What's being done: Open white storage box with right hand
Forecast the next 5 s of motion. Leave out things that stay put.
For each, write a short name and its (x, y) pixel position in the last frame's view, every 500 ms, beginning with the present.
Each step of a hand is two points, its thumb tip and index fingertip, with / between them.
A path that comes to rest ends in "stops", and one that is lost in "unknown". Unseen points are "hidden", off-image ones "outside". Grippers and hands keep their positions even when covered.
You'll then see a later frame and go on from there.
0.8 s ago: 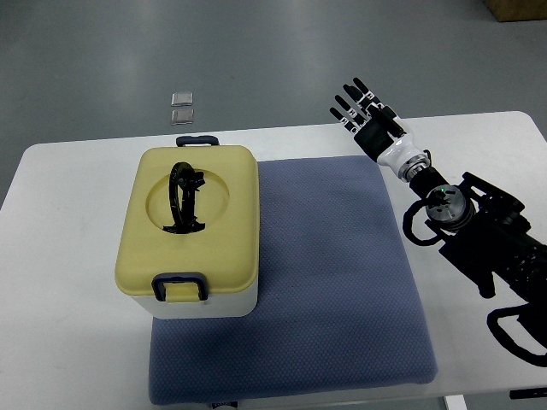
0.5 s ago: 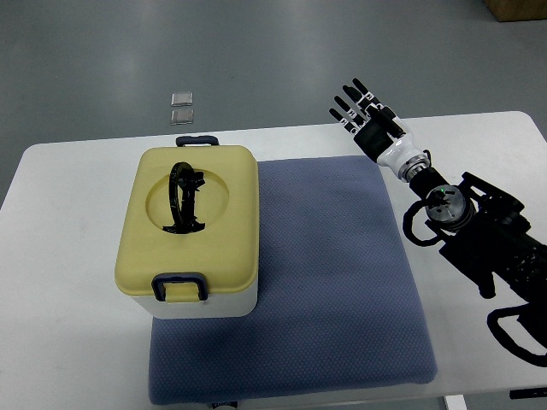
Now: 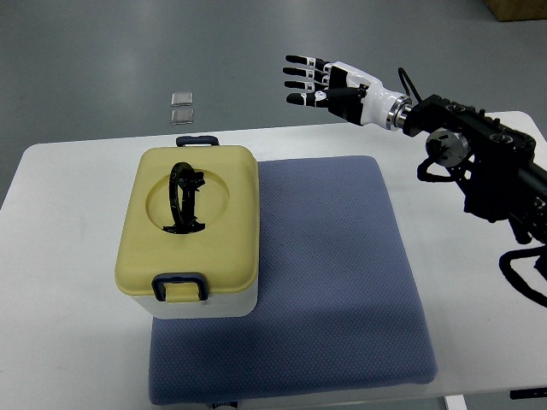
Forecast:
yellow lid with black handle: (190, 219) (190, 219) (190, 219) (190, 219) (190, 219) (190, 220) (183, 207) (262, 211) (342, 215) (396, 219) (353, 229)
right robot hand: (288, 99)/(285, 83) (252, 146)/(208, 107) (222, 186)/(145, 130) (210, 199)/(138, 149) (201, 208)/(137, 165) (193, 196)/(160, 188) (184, 170)/(157, 168) (265, 175)/(240, 174) (346, 181)/(323, 179) (404, 189)/(383, 186) (370, 206)/(347, 200)

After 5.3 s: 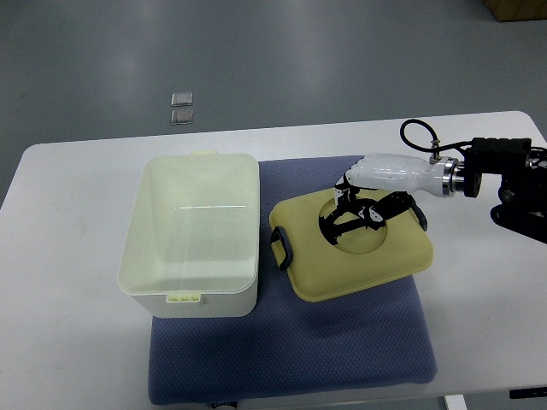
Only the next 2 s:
right robot hand: (361, 214)/(338, 209) (360, 235)/(306, 194) (346, 207)/(311, 142) (376, 153)/(348, 107) (405, 99)/(384, 72)

